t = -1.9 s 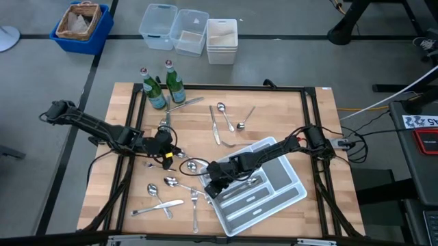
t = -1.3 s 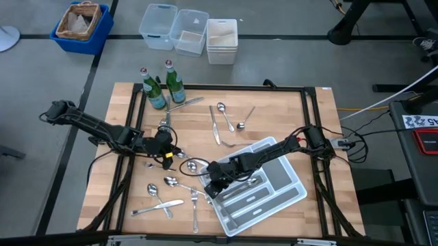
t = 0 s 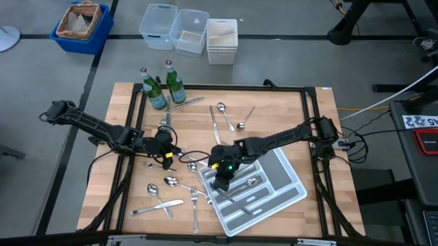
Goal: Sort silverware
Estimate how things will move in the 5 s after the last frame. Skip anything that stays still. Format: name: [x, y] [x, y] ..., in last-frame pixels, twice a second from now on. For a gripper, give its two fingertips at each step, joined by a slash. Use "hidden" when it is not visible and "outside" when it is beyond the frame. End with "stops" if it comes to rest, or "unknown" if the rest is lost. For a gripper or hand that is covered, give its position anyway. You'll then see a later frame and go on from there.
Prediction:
silver table knife: [231, 200] [234, 188] [237, 176] [236, 175] [234, 173] [233, 176] stops
robot's left gripper: [181, 151]/[181, 152] [181, 151]/[182, 151] [181, 149]/[182, 150] [181, 149]/[182, 150] [181, 148]/[182, 149] [181, 148]/[182, 149] [181, 148]/[182, 149] [181, 148]/[182, 149] [177, 151]/[177, 152] [170, 146]/[171, 147] [166, 147]/[168, 149]
robot's right gripper: [214, 188]/[214, 188] [218, 181]/[218, 181] [221, 174]/[221, 174] [224, 173]/[224, 173] [222, 167]/[222, 167] [223, 174]/[223, 174] [222, 183]/[222, 183] [220, 184]/[219, 183] [216, 184]/[215, 181] [205, 172]/[205, 169] [211, 163]/[210, 159]

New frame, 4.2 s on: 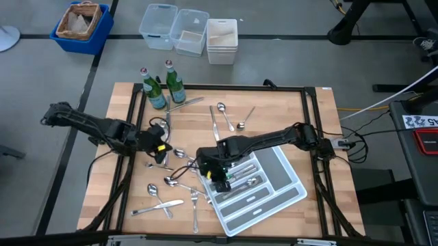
silver spoon: [191, 158] [191, 158] [191, 158] [191, 158] [191, 158] [191, 158] [191, 158] [191, 158] [191, 156] [192, 150] [192, 144]
robot's left gripper: [171, 147]/[172, 148] [169, 147]/[170, 147] [165, 146]/[169, 148] [170, 148]/[174, 149] [171, 151]/[176, 152] [174, 151]/[178, 152] [174, 151]/[179, 152] [176, 152]/[181, 153] [181, 153]/[182, 153] [182, 146]/[182, 146] [180, 133]/[180, 133]
robot's right gripper: [212, 182]/[211, 179] [205, 168]/[205, 164] [215, 160]/[214, 156] [225, 158]/[225, 154] [230, 154]/[229, 150] stops

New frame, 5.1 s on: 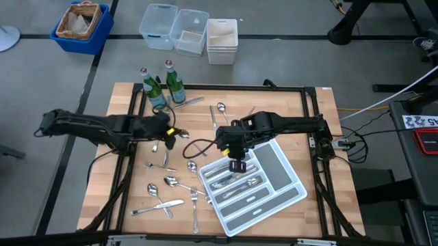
silver spoon: [192, 142] [204, 159] [214, 176] [221, 185] [223, 187] [223, 187] [223, 187] [223, 187] [223, 186] [222, 186] [231, 191]
robot's left gripper: [181, 131]/[181, 131] [193, 138]/[193, 138] [207, 165]/[207, 165] [220, 176]/[220, 176] [221, 176]/[221, 176] [220, 177]/[220, 177] [220, 177]/[220, 177] [220, 176]/[220, 176] [221, 176]/[221, 176] [223, 172]/[222, 175] [215, 156]/[213, 161]
robot's right gripper: [229, 154]/[230, 150] [229, 154]/[230, 150] [233, 163]/[236, 160] [237, 176]/[240, 173] [225, 188]/[228, 186] [222, 181]/[225, 179] [218, 181]/[220, 179] [219, 177]/[222, 174] [221, 180]/[224, 178] [224, 178]/[225, 178] [237, 181]/[237, 181]

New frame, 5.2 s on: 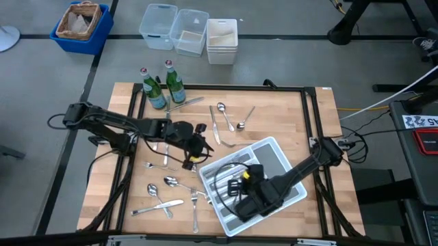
silver spoon: [237, 195] [238, 195] [234, 191] [235, 192] [228, 184] [219, 176] [216, 174] [215, 174] [213, 173] stops
robot's left gripper: [213, 151]/[212, 156] [213, 149]/[212, 153] [213, 149]/[212, 153] [213, 149]/[212, 153] [211, 155]/[211, 159] [207, 165]/[207, 168] [210, 164]/[210, 168] [211, 161]/[211, 169] [211, 165]/[211, 166] stops
robot's right gripper: [245, 183]/[245, 183] [245, 184]/[246, 184] [240, 181]/[240, 181] [245, 189]/[246, 189] [238, 180]/[238, 180] [227, 161]/[227, 161] [222, 156]/[222, 156] [221, 156]/[221, 156] [219, 155]/[219, 155] stops

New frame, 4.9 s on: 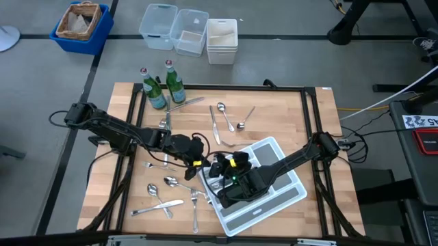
silver spoon: [213, 172] [210, 165] [217, 170] [223, 177] [230, 184] [233, 190] stops
robot's left gripper: [211, 165]/[211, 165] [209, 165]/[209, 165] [219, 170]/[219, 170] [241, 183]/[241, 183] [237, 190]/[237, 190] [237, 186]/[238, 188] [244, 174]/[244, 175] [219, 146]/[220, 147] [206, 130]/[207, 131] [204, 127]/[205, 129] [204, 126]/[205, 127]
robot's right gripper: [218, 157]/[220, 157] [223, 168]/[226, 168] [237, 154]/[240, 152] [245, 134]/[248, 132] [254, 121]/[256, 119] [263, 115]/[265, 111] [275, 118]/[276, 115] [249, 129]/[249, 126] [247, 123]/[247, 121] stops

